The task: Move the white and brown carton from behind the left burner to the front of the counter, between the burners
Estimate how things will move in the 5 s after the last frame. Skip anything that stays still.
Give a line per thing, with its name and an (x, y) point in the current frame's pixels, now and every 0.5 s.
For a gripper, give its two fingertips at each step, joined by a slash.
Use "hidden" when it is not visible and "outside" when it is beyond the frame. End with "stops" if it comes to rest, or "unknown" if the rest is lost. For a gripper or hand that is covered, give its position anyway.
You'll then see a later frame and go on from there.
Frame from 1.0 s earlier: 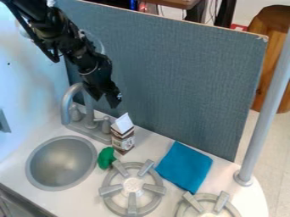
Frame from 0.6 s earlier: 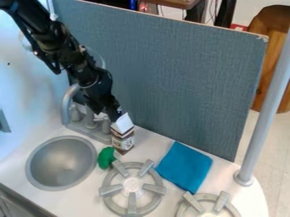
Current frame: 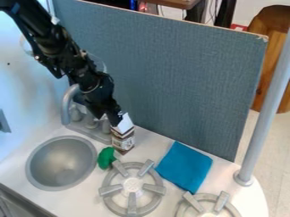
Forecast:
white and brown milk carton: (123, 135) (123, 135) (123, 135) (123, 135) (126, 137) (128, 140) (133, 121) (148, 150) (156, 171) (162, 189) (160, 207)
black robot gripper: (115, 125)/(98, 118) (126, 123)/(110, 111) (129, 127)/(115, 115) (130, 133)/(116, 122) (133, 138)/(118, 125) (133, 138)/(119, 126) (137, 117)/(123, 106) (152, 149)/(138, 136) (159, 173)/(145, 157) (165, 191)/(151, 174) (166, 210)/(152, 194)

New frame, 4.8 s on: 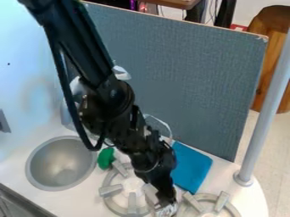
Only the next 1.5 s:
white and brown milk carton: (161, 203) (160, 213) (161, 215) (161, 215)
black robot gripper: (164, 206)/(151, 189) (167, 215)/(152, 202) (170, 215)/(154, 205) (172, 215)/(155, 205)

